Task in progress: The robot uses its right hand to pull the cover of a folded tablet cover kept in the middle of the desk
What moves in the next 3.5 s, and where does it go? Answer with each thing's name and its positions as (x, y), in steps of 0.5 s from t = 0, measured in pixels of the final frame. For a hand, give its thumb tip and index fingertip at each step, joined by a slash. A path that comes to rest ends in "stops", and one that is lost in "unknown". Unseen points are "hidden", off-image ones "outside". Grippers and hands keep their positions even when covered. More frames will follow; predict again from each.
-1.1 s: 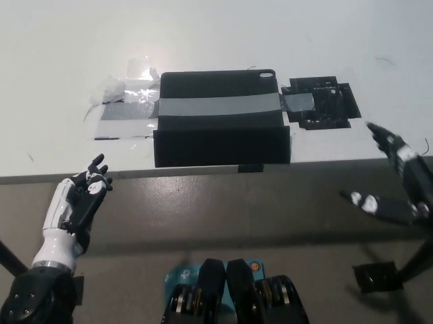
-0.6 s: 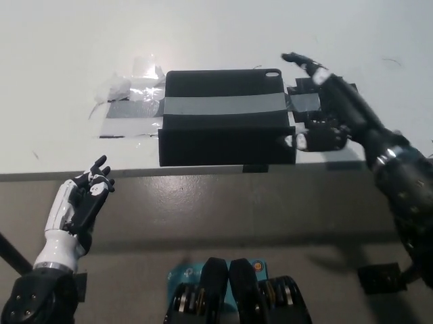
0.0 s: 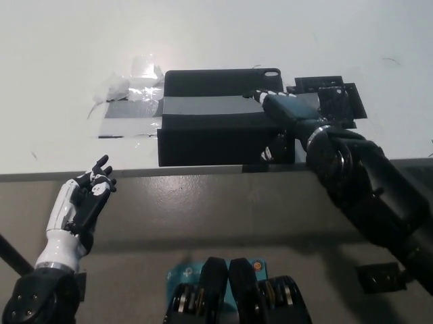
black folding tablet cover: (225, 117) (225, 117) (225, 118) (227, 119) (221, 124) (226, 136) stops
left robot hand: (114, 181)/(106, 156) (114, 181)/(106, 156) (112, 174)/(104, 148) (110, 169)/(102, 144) (109, 169)/(102, 143) (106, 166)/(99, 140) (107, 169)/(100, 143) (108, 175)/(100, 150)
right robot hand: (262, 160)/(244, 95) (257, 185)/(235, 126) (258, 188)/(236, 129) (252, 188)/(243, 130) (245, 208)/(243, 148) (265, 259)/(265, 206) (322, 234)/(333, 176) (342, 214)/(364, 161)

